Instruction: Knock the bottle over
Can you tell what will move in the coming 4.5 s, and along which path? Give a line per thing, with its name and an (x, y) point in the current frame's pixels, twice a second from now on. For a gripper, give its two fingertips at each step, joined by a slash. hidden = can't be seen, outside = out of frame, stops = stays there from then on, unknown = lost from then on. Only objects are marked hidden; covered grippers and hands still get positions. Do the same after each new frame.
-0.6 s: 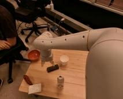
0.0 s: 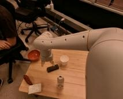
clear plastic bottle: (61, 82) (61, 82) (61, 82) (61, 82) (61, 82) (61, 82) (62, 82) (67, 82) (76, 86) (78, 89)
robot's right gripper: (44, 66)/(56, 64) (44, 66)/(56, 64) (44, 66)/(56, 64) (43, 66)/(55, 65) (41, 71)/(54, 69) (41, 81)/(54, 79) (45, 83)/(58, 82) (52, 80)/(65, 79) (52, 79)/(65, 79) (52, 79)/(65, 79)

